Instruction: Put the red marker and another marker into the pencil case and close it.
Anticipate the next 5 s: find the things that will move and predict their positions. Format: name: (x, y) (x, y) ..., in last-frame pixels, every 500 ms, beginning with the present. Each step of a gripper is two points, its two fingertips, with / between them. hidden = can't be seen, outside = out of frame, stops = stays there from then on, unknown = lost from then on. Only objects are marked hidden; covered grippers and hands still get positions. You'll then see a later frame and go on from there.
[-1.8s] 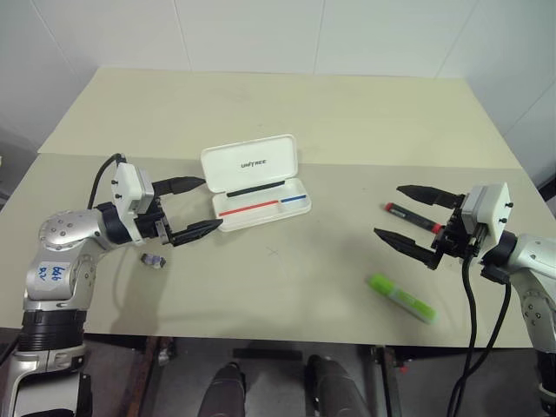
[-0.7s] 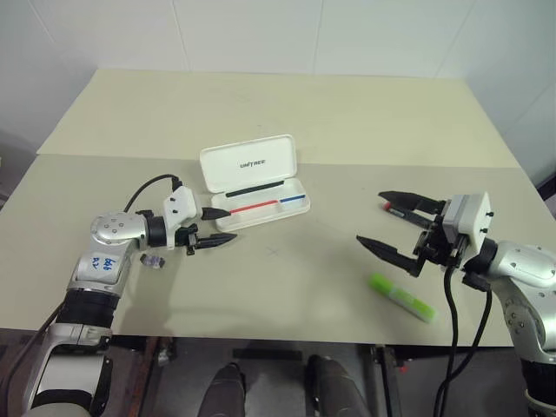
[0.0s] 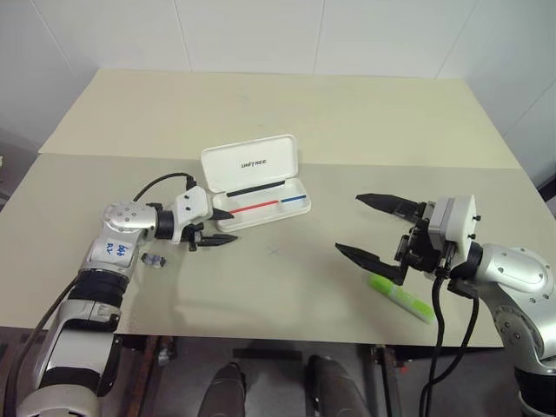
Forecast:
white pencil case: (255, 182) (254, 178) (268, 185) (289, 208) (300, 224) stops
red and black marker: (416, 219) (416, 219) (416, 219) (416, 219) (416, 219) (416, 219) (416, 219) (416, 219) (416, 219) (414, 218) (411, 207)
left gripper: (235, 217)/(238, 238) (235, 221)/(238, 231) (243, 230)/(245, 236) (258, 250)/(259, 256) (266, 254)/(264, 265) (265, 234)/(263, 261) (264, 214)/(262, 257) (253, 189)/(257, 234) (243, 167)/(253, 210) (234, 159)/(246, 204) (235, 160)/(247, 206)
right gripper: (355, 197)/(334, 244) (352, 187)/(329, 236) (351, 185)/(329, 235) (354, 191)/(333, 241) (361, 194)/(338, 242) (366, 192)/(344, 237) (371, 189)/(351, 233) (402, 191)/(384, 226) (425, 199)/(410, 226) (427, 215)/(414, 231) (423, 210)/(416, 217)

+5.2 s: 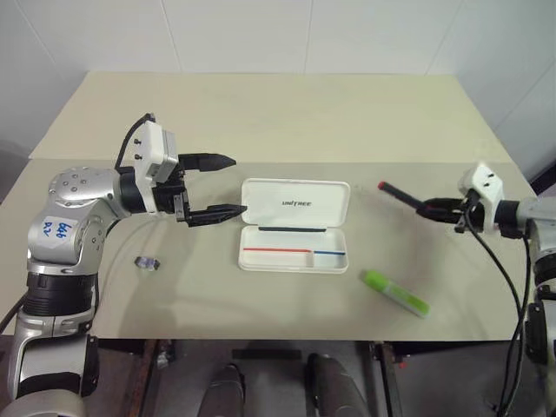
red and black marker: (410, 201) (363, 228) (312, 249) (296, 242) stops
green highlighter: (402, 298) (402, 298) (402, 298) (402, 298) (402, 298) (402, 298) (402, 298) (402, 298) (400, 295) (400, 287) (362, 268)
left gripper: (236, 162)/(248, 208) (228, 176)/(237, 219) (225, 182)/(235, 224) (226, 189)/(235, 230) (228, 190)/(238, 232) (231, 190)/(240, 231) (235, 189)/(244, 230) (241, 202)/(245, 245) (248, 214)/(244, 258) (248, 210)/(244, 255) (238, 210)/(236, 254)
right gripper: (421, 203)/(416, 211) (382, 229)/(378, 244) (329, 249)/(326, 262) (310, 236)/(308, 248) (305, 234)/(302, 247) (321, 225)/(319, 252) (346, 216)/(335, 255) (406, 265)/(384, 296) (428, 293)/(405, 318) (416, 290)/(403, 301) (377, 269)/(367, 282)

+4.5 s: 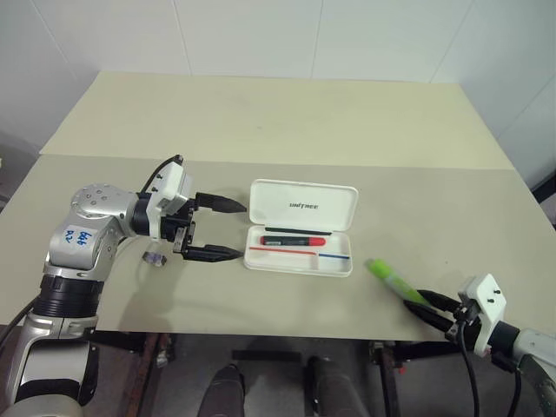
green highlighter: (400, 287) (362, 268) (324, 249) (288, 247) (281, 260) stops
left gripper: (248, 210)/(244, 255) (238, 210)/(236, 254) (228, 210)/(227, 254) (220, 212)/(220, 255) (218, 215)/(220, 259) (218, 214)/(220, 257) (218, 213)/(220, 256) (219, 213)/(221, 256) (203, 201)/(213, 242) (167, 221)/(193, 251) (140, 230)/(162, 265)
right gripper: (416, 290)/(403, 301) (377, 269)/(367, 282) (338, 247)/(331, 263) (294, 240)/(297, 260) (294, 253)/(291, 270) (290, 254)/(289, 274) (272, 222)/(270, 264) (277, 218)/(276, 261) (328, 212)/(326, 261) (343, 208)/(339, 255) (341, 204)/(334, 250)

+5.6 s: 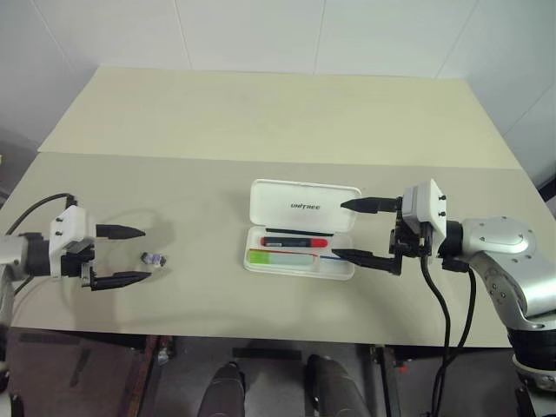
small purple eraser: (153, 260) (153, 260) (153, 260) (155, 256) (165, 242) (192, 234) (246, 235) (294, 242) (324, 245) (334, 258) (345, 260)
left gripper: (146, 234)/(152, 274) (153, 229)/(152, 268) (151, 246)/(145, 283) (164, 243)/(159, 270) (171, 237)/(169, 248) (197, 229)/(197, 240) (250, 230)/(249, 242) (296, 237)/(295, 249) (327, 239)/(325, 252) (336, 252)/(335, 264) (347, 253)/(347, 264)
right gripper: (340, 205)/(331, 250) (344, 209)/(332, 253) (350, 208)/(336, 252) (353, 205)/(338, 249) (352, 206)/(337, 250) (352, 213)/(336, 256) (366, 223)/(351, 267) (387, 225)/(367, 269) (388, 223)/(365, 266) stops

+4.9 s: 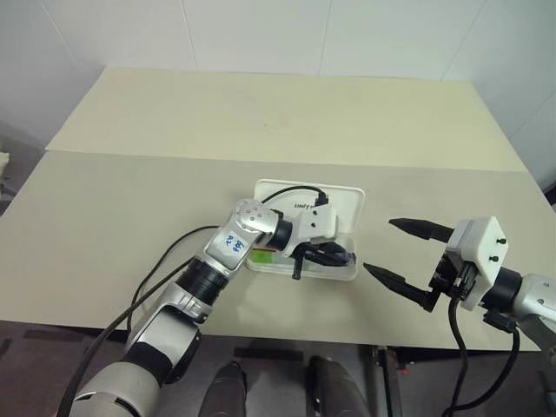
white pencil case: (308, 229) (308, 229) (308, 229) (308, 229) (308, 229) (308, 229) (308, 229) (308, 229) (309, 237) (306, 252) (305, 253)
left gripper: (347, 252)/(347, 264) (350, 255)/(349, 268) (353, 257)/(351, 274) (341, 222)/(341, 247) (259, 193)/(268, 231) (225, 194)/(233, 222) (234, 190)/(238, 203) (259, 181)/(259, 187) (279, 191)/(279, 194) (290, 236)/(290, 240) (299, 252)/(298, 257)
right gripper: (388, 221)/(363, 264) (389, 222)/(363, 264) (389, 222)/(362, 264) (386, 216)/(360, 258) (374, 214)/(353, 255) (376, 206)/(356, 248) (379, 203)/(358, 246) stops

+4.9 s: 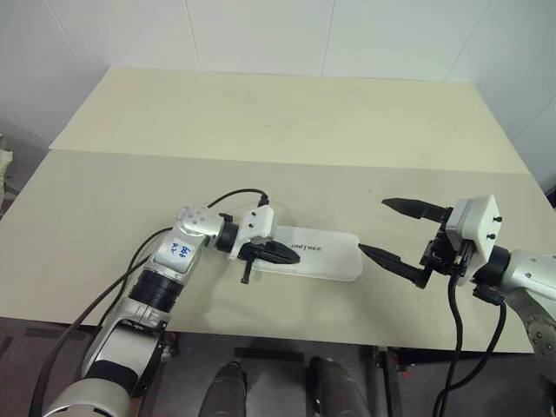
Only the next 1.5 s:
left gripper: (301, 257)/(300, 262) (293, 233)/(292, 238) (285, 209)/(285, 215) (233, 200)/(240, 232)
right gripper: (381, 202)/(358, 245) (382, 202)/(358, 245) (382, 203)/(357, 245) (397, 202)/(373, 242)

